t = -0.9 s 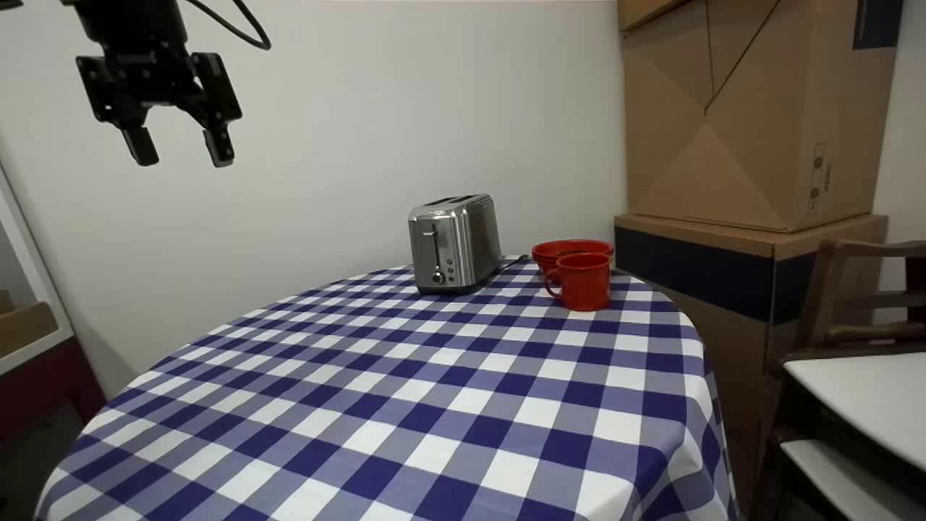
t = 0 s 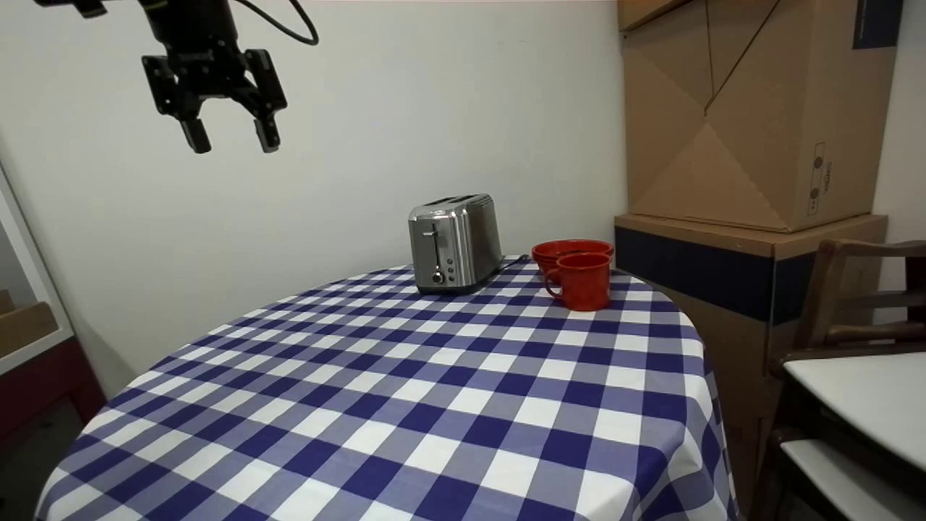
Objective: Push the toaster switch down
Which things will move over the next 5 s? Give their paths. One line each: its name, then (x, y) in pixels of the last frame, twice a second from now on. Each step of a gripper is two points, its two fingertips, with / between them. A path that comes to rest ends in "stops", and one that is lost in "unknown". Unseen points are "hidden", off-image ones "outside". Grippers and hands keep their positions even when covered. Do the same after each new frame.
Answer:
black toaster lever: (428, 233) (428, 233) (428, 233) (428, 233) (428, 233) (429, 235) (430, 244) (432, 251) (433, 257) stops
gripper: (272, 152)/(210, 153) (352, 141)/(298, 147) (405, 144)/(359, 154) (421, 174)/(388, 181) (419, 195)/(411, 196) (424, 216)/(424, 216) (430, 235)/(429, 235) (433, 264)/(433, 264) (431, 264)/(431, 264) (414, 252)/(414, 252) (401, 203)/(392, 205)

